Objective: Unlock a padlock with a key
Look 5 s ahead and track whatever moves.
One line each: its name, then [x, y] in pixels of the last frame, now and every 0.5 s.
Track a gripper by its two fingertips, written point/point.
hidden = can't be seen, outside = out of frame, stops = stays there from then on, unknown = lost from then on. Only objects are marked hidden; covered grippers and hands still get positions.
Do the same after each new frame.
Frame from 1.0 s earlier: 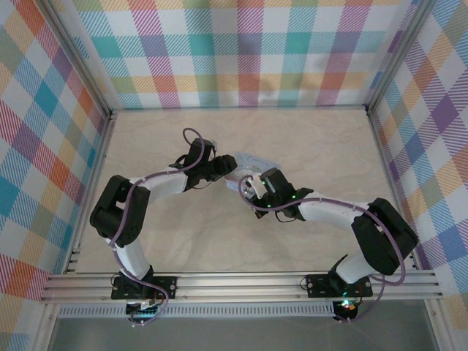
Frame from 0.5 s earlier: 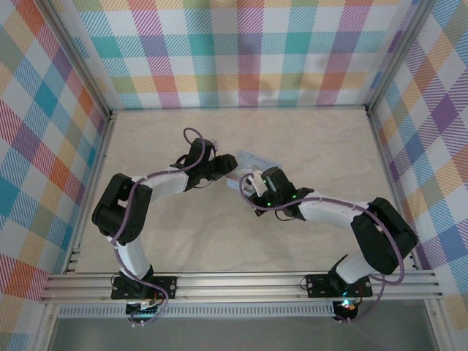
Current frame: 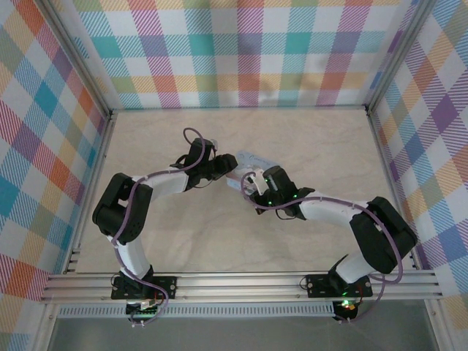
small blue padlock with key: hidden hidden [244, 195] [242, 195] [246, 193] [257, 187] [268, 182] [296, 177] hidden [307, 188] [307, 188]
robot's left gripper: [228, 166]/[236, 162] [229, 166]/[237, 161] [230, 165]/[238, 161] [230, 166]/[238, 161] [217, 168]/[229, 160] [207, 173]/[225, 163] [207, 192]/[226, 184] [220, 198]/[240, 194] [227, 199]/[247, 196] [227, 199]/[248, 196] [220, 193]/[241, 190]
robot's right gripper: [252, 194]/[253, 194] [252, 194]/[253, 193] [251, 193]/[251, 193] [247, 188]/[247, 188] [246, 186]/[247, 185] [251, 183]/[251, 182] [267, 174]/[268, 174] [302, 168]/[302, 168] [314, 171]/[314, 172] [313, 183]/[316, 185] [312, 181]/[327, 189]

